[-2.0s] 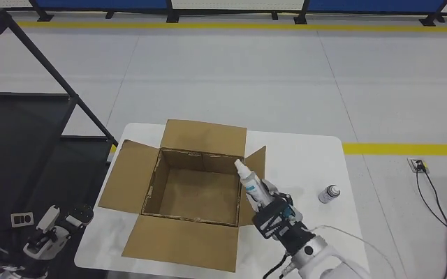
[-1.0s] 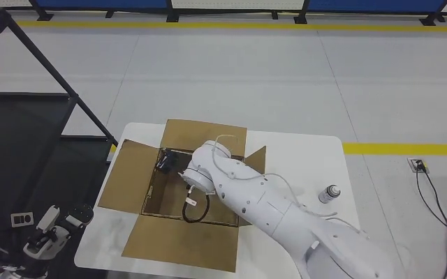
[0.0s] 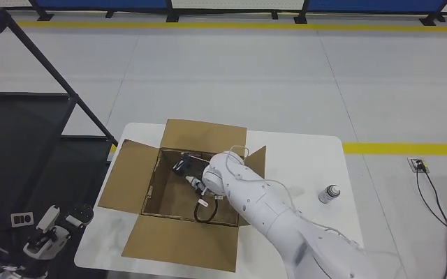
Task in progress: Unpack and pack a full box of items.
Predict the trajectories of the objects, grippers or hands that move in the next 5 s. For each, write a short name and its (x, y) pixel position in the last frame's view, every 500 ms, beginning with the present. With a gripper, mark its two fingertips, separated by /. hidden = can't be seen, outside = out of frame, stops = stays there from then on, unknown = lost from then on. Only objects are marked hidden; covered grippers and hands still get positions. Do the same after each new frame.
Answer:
small aerosol can: (329, 194) (329, 194) (329, 194) (329, 194) (329, 194) (329, 194) (329, 194) (321, 184) (305, 166) (224, 154) (189, 163)
robot's right gripper: (198, 189)/(203, 182) (186, 201)/(207, 172) (165, 185)/(187, 152) (158, 177)/(182, 140) (204, 176)/(243, 140) (308, 189)/(362, 186) (316, 191)/(354, 193) (324, 189)/(335, 190) (297, 163)/(309, 160) (199, 151)/(207, 140) (169, 172)/(173, 162)

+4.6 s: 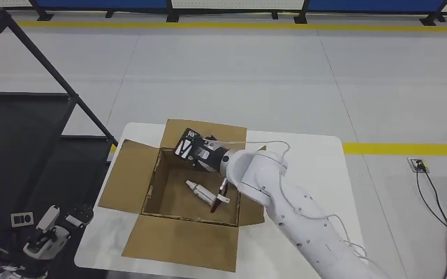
small aerosol can: (202, 151) (184, 168) (174, 180) (176, 185) (179, 190) (180, 192) stops
robot's left gripper: (89, 206)/(53, 208) (89, 206)/(53, 208) (89, 206)/(53, 208) (89, 206)/(53, 208) (89, 206)/(53, 208) (89, 206)/(53, 208) (89, 206)/(53, 208) (90, 206)/(56, 207) (90, 205)/(62, 205) (78, 202)/(53, 198) (100, 200)/(91, 193)
robot's right gripper: (185, 150)/(191, 139) (169, 178)/(172, 168) (171, 188)/(174, 178) (173, 194)/(177, 185) (173, 201)/(180, 185) (172, 204)/(181, 181) (164, 206)/(175, 170) (151, 197)/(160, 154) (148, 194)/(161, 147) (148, 196)/(161, 149) (161, 193)/(187, 140)

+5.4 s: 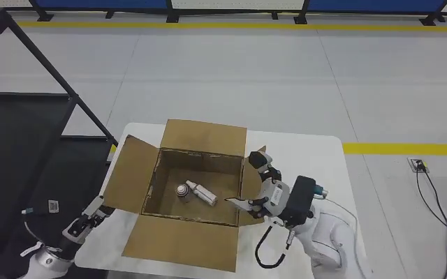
robot's left gripper: (109, 200)/(100, 198) (135, 207)/(132, 213) (149, 208)/(150, 213) (158, 205)/(162, 210) (163, 204)/(168, 207) (162, 200)/(166, 200) (162, 199)/(170, 197) (161, 199)/(170, 196) (161, 198)/(168, 196) (132, 195)/(128, 196) (110, 224)/(109, 225)
robot's right gripper: (225, 203)/(254, 151) (261, 199)/(285, 161) (281, 178)/(280, 160) (262, 173)/(256, 169) (219, 166)/(224, 167) (202, 163)/(215, 166) (199, 166)/(214, 169) (198, 166)/(214, 168) (199, 164)/(214, 165) (214, 150)/(225, 145) (224, 139)/(235, 139)

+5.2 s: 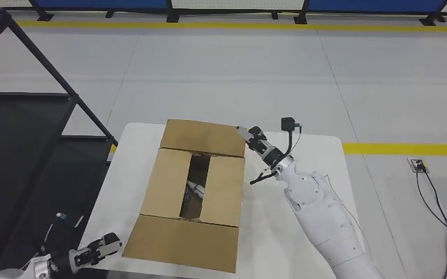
robot's left gripper: (117, 240)/(119, 245) (134, 258)/(135, 272) (135, 249)/(125, 266) (133, 221)/(123, 223) (135, 205)/(131, 199) (143, 199)/(146, 190) (149, 189)/(156, 182) (147, 178)/(150, 169) (147, 172)/(143, 158) (147, 170)/(144, 153) (160, 171)/(158, 151)
robot's right gripper: (237, 128)/(250, 131) (243, 123)/(257, 132) (238, 124)/(250, 139) (243, 119)/(247, 133) (243, 122)/(242, 131) (228, 152)/(230, 153) (212, 163)/(221, 170) (208, 170)/(217, 179) stops

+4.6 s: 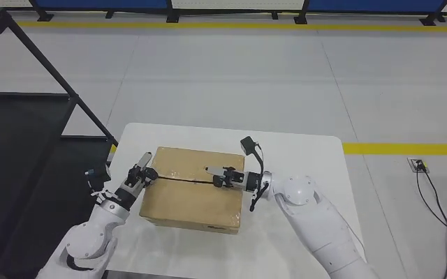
clear tape strip: hidden hidden hidden hidden (252, 188) (255, 185) (261, 180) (258, 174) (253, 168) (241, 167) (227, 170)
robot's left gripper: (151, 171)/(149, 153) (160, 171)/(158, 151) (161, 173)/(160, 153) (162, 173)/(162, 154) (161, 173)/(160, 154) (162, 174)/(161, 155) (161, 174)/(160, 155) stops
robot's right gripper: (207, 168)/(215, 177) (210, 168)/(216, 175) (249, 179)/(247, 181) (256, 192)/(253, 202) (256, 184)/(253, 193) (276, 180)/(264, 181) (292, 177)/(276, 171) (275, 173)/(266, 161) (244, 168)/(251, 153) (212, 175)/(232, 155) (191, 178)/(216, 158)

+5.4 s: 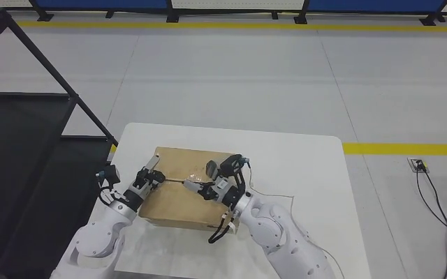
clear tape strip: (219, 174) (214, 175) (214, 175) (214, 175) (212, 176) (208, 179) (203, 182) stops
robot's left gripper: (159, 175)/(157, 156) (158, 176)/(156, 157) (138, 169)/(129, 148) (144, 176)/(139, 155) (148, 178)/(144, 158) (150, 179)/(145, 159) (150, 181)/(145, 161) (148, 181)/(143, 161) (144, 178)/(136, 158) (144, 176)/(136, 155) (144, 175)/(136, 154)
robot's right gripper: (182, 184)/(209, 164) (177, 186)/(207, 165) (178, 184)/(207, 164) (178, 184)/(207, 163) (173, 184)/(202, 162) (168, 187)/(198, 163) (161, 189)/(191, 165) (159, 188)/(189, 164) (191, 166)/(205, 156) (200, 170)/(211, 175) (217, 166)/(225, 174)

